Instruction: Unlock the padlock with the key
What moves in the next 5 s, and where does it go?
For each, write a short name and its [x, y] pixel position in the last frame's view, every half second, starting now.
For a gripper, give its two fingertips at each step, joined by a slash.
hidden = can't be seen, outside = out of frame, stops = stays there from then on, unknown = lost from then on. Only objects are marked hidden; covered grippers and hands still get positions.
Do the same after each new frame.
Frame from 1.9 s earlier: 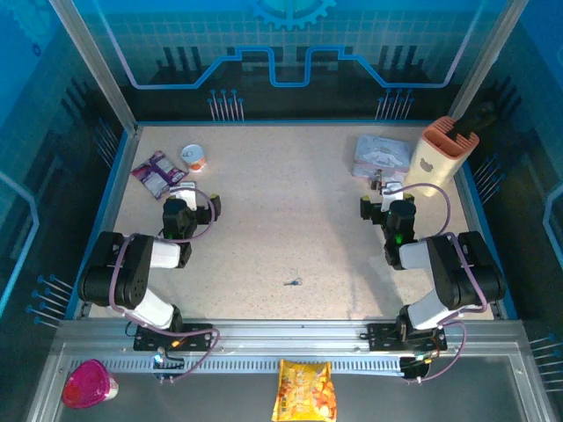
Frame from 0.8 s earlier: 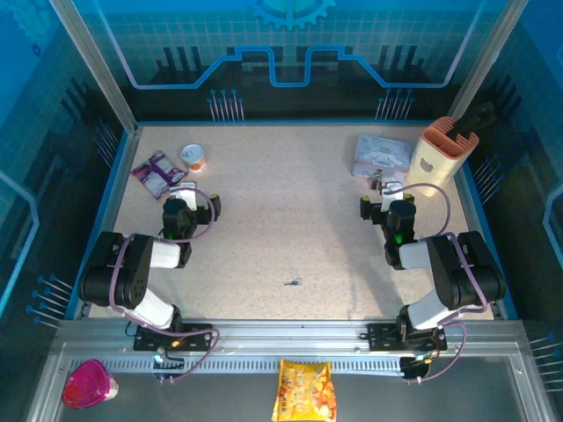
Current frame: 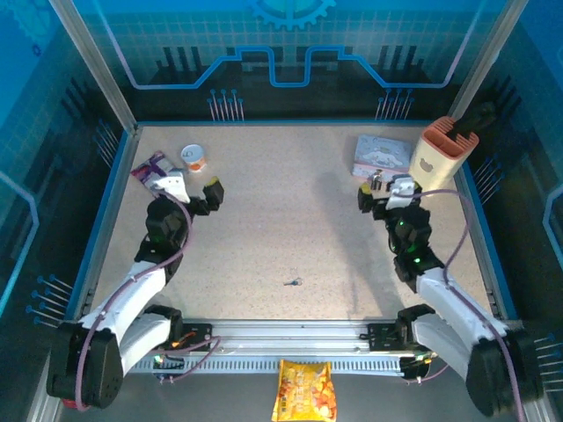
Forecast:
small silver key with ring: [293, 282] [293, 282] [293, 282] hidden hidden hidden hidden hidden hidden [329, 276] [333, 275]
robot's left gripper: [185, 179]/[215, 178] [182, 206]/[205, 191] [237, 230]/[264, 229] [233, 240]/[260, 244] [227, 240]/[255, 245] [225, 238]/[252, 243] [223, 238]/[251, 242] [223, 238]/[251, 242] [224, 244]/[252, 243] [240, 240]/[267, 234] [246, 242]/[271, 233]
robot's right gripper: [367, 184]/[402, 181] [371, 207]/[401, 209] [329, 247]/[357, 245] [300, 274]/[326, 270] [287, 273]/[312, 270] [286, 280]/[307, 277] [287, 280]/[302, 278] [294, 282]/[305, 281] [302, 281]/[303, 281] [337, 273]/[337, 274] [340, 273]/[340, 273]

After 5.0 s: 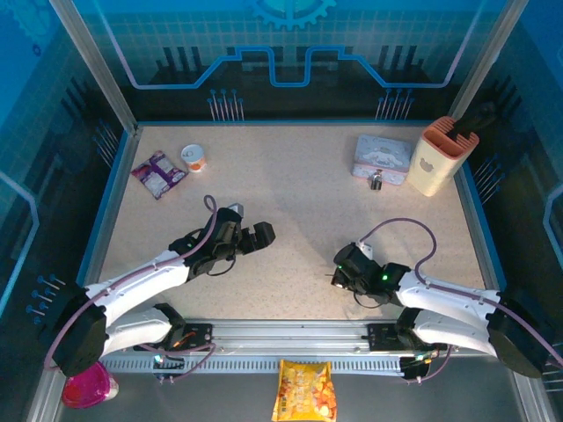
small silver key with ring: [333, 275] [327, 266] [322, 257] [319, 250] [318, 249] [314, 244] [312, 244] [312, 245] [311, 238] [318, 237] [325, 244]
robot's left gripper: [246, 242]/[271, 233] [268, 240]/[287, 230] [285, 243]/[298, 234] [301, 243]/[312, 236] [296, 243]/[308, 236] [300, 241]/[308, 256] [311, 247]/[313, 255] [312, 249]/[312, 250] [309, 241]/[310, 241] [314, 232]/[314, 232] [320, 240]/[320, 240]
robot's right gripper: [340, 273]/[340, 273] [327, 260]/[327, 260] [324, 250]/[324, 250] [322, 245]/[322, 246] [323, 244]/[323, 244] [318, 235]/[319, 235] [315, 237]/[315, 237] [315, 238]/[316, 238] [321, 236]/[327, 239] [330, 240]/[337, 246] [327, 245]/[332, 251]

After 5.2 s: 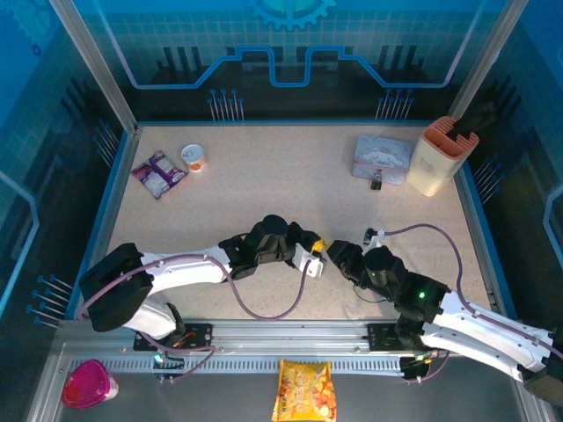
small silver key with ring: [325, 246] [328, 247] [328, 241] [322, 234] [316, 234] stops
robot's left gripper: [323, 242]/[323, 242] [325, 243]/[325, 243] [306, 214]/[313, 232] [301, 220]/[310, 225] [310, 226]/[315, 227] [314, 227]/[315, 227] [313, 221]/[313, 221] stops
robot's right gripper: [327, 245]/[331, 251] [329, 247]/[329, 248] [333, 241]/[333, 242] [323, 237]/[324, 237] [315, 238]/[315, 238] [318, 236]/[318, 236] [317, 237]/[327, 234] [317, 235]/[326, 230] [314, 235]/[318, 232] stops

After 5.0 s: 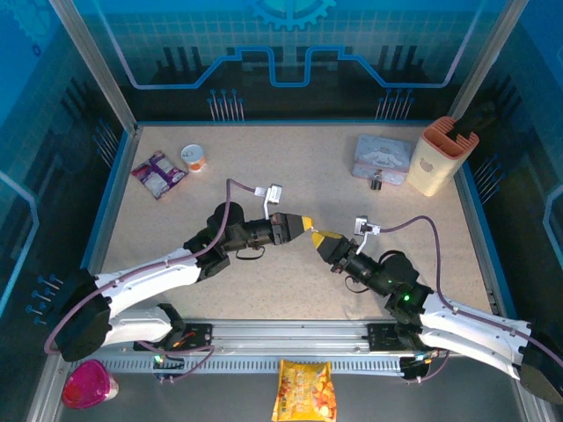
small silver key with ring: [314, 230] [341, 230] [368, 230] [392, 234] [399, 238] [399, 241] [396, 244] [396, 245] [398, 245] [398, 245] [392, 246]
small dark padlock: [376, 182] [376, 182] [376, 182] [376, 182] hidden hidden hidden hidden [384, 180] [384, 181] [360, 192]
light blue tin box: [382, 159] [382, 159] [382, 159] [382, 159] [382, 159] [382, 159] [382, 159] [382, 159] [382, 159] [381, 160] [368, 172]
robot's left gripper: [312, 221]/[312, 221] [309, 220]/[312, 220] [309, 201]/[323, 200] [350, 193]/[366, 192] [364, 184]/[381, 183] [368, 182]/[380, 179] [372, 181]/[379, 178] [374, 182]/[379, 180] [377, 182]/[380, 181] [376, 183]/[377, 183] [353, 192]/[354, 192]
robot's right gripper: [314, 234]/[315, 233] [317, 232]/[317, 231] [366, 228]/[366, 228] [395, 242]/[396, 242] [403, 243]/[403, 243] [403, 246]/[404, 246] [397, 251]/[397, 251] [398, 251]/[399, 251] [400, 252]/[400, 252] [400, 252]/[400, 252] [395, 252]/[395, 252]

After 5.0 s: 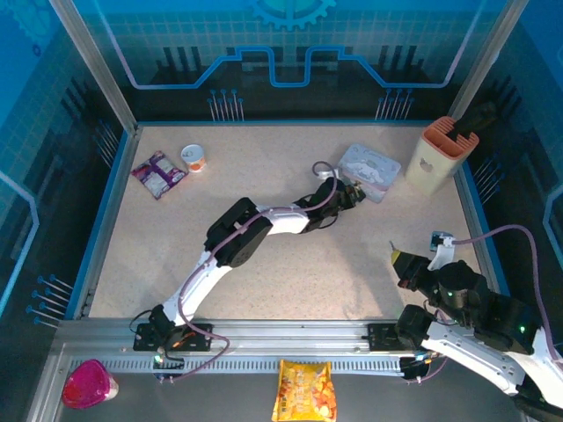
small silver key with ring: [392, 246] [363, 251] [346, 255] [346, 258] [346, 259] [344, 259] [342, 262] [340, 265] [333, 265] [319, 263] [318, 261]
small dark padlock: [360, 192] [313, 210] [296, 234] [307, 252] [304, 255] hidden hidden hidden hidden [311, 252] [310, 250]
light blue tin box: [368, 172] [324, 190] [300, 209] [302, 223] [305, 227] stops
robot's left gripper: [353, 192]/[353, 192] [305, 209]/[305, 209] [292, 239]/[292, 239] [298, 251]/[303, 251] [289, 257]/[303, 258] [291, 254]/[309, 256] [294, 255]/[309, 256] [302, 256]/[310, 256] [305, 252]/[312, 250] [306, 252]/[313, 249] [306, 248]/[313, 245]
robot's right gripper: [395, 252]/[395, 252] [363, 257]/[364, 257] [347, 263]/[348, 263] [349, 264]/[349, 264] [348, 264]/[349, 264] [347, 264]/[347, 264] [345, 266]/[345, 267] [343, 270]/[343, 270] [338, 271]/[338, 271] [320, 266]/[321, 265] [322, 265]/[323, 265]

